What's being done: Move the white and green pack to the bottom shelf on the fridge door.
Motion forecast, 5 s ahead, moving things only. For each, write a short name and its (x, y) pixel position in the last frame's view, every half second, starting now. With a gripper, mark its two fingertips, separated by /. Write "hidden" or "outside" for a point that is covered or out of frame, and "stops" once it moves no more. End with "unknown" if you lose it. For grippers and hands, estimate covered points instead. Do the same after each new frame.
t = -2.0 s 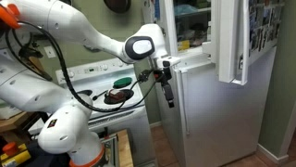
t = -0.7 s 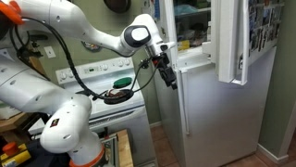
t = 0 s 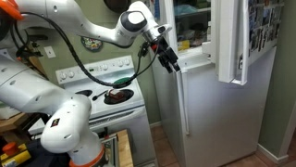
gripper: (179, 70)/(172, 73) (180, 49)/(173, 56) (177, 28)/(172, 40) (178, 20)/(174, 31) outside/(181, 6) outside/(183, 2) outside outside outside stops

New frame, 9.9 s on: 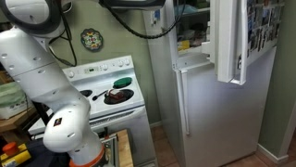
white and green pack: hidden hidden hidden hidden hidden hidden hidden (183, 3) (182, 8) (184, 10) (186, 13)
gripper: outside outside outside outside outside outside outside outside outside outside (185, 3)/(185, 3)

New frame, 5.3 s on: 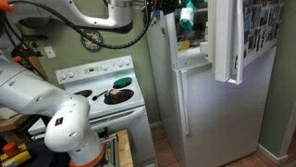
white and green pack: (187, 15) (191, 14) (195, 12) (198, 11) (201, 11) (204, 10) (208, 11) (212, 12) (215, 13) (217, 13) (218, 13)
white freezer door with photos: (240, 36) (240, 36) (240, 36) (240, 36) (240, 36) (240, 36) (240, 36) (242, 36) (245, 37) (246, 37) (248, 37)
gripper: (186, 6)/(185, 6) (186, 4)/(186, 5) (191, 5)/(191, 5) (192, 3)/(192, 3) (195, 3)/(195, 3) (199, 6)/(199, 6) (203, 9)/(203, 9) (208, 10)/(208, 11) (213, 10)/(213, 11) (217, 12)/(217, 13) (219, 10)/(217, 17)

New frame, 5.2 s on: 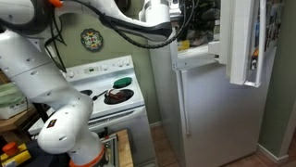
white and green pack: (219, 13) (220, 13) (223, 12) (229, 10) (236, 9) (238, 9) (236, 9) (234, 9) (233, 10) stops
white freezer door with photos: (248, 38) (248, 38) (252, 38) (258, 39) (265, 40) (267, 40) (265, 40) (263, 40) (262, 40) stops
gripper: (219, 7)/(216, 18) (219, 1)/(213, 21) outside/(214, 20) outside/(219, 11) outside/(215, 12) outside/(204, 8) outside/(195, 5) outside/(184, 10) outside/(175, 13) outside/(173, 14) unknown

